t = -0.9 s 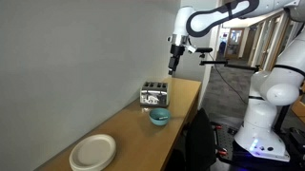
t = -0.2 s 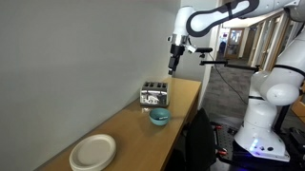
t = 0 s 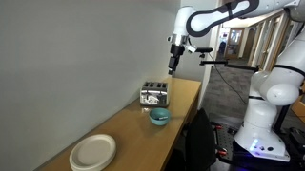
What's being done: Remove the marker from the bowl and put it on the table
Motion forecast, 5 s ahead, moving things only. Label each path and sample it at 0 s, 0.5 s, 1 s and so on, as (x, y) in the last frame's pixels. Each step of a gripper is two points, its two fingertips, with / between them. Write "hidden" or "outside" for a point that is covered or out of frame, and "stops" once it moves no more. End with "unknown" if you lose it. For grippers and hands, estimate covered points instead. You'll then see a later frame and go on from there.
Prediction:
gripper: (173, 71)/(170, 74) (172, 75)/(171, 79) (162, 88)/(164, 93) (157, 101)/(161, 106) (155, 107)/(159, 112) (153, 110)/(157, 115) (151, 110)/(155, 115) (154, 107)/(158, 113) (157, 109)/(162, 115) (156, 112)/(161, 117) (154, 113)/(159, 118)

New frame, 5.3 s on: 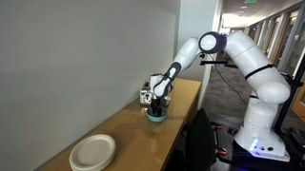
blue and white marker: (157, 115) (157, 114) (157, 113) (159, 112) (164, 109) (164, 102) (158, 104) (154, 116) (152, 124) (151, 129) (152, 130)
gripper: (154, 114)/(158, 119) (154, 115)/(156, 117) (155, 115)/(155, 116) (158, 114)/(158, 115) (165, 111)/(165, 112) (164, 102)/(164, 103) (158, 106)/(158, 107) (154, 119)/(155, 120) (151, 124)/(152, 125) (150, 120)/(152, 125) (155, 102)/(158, 108)

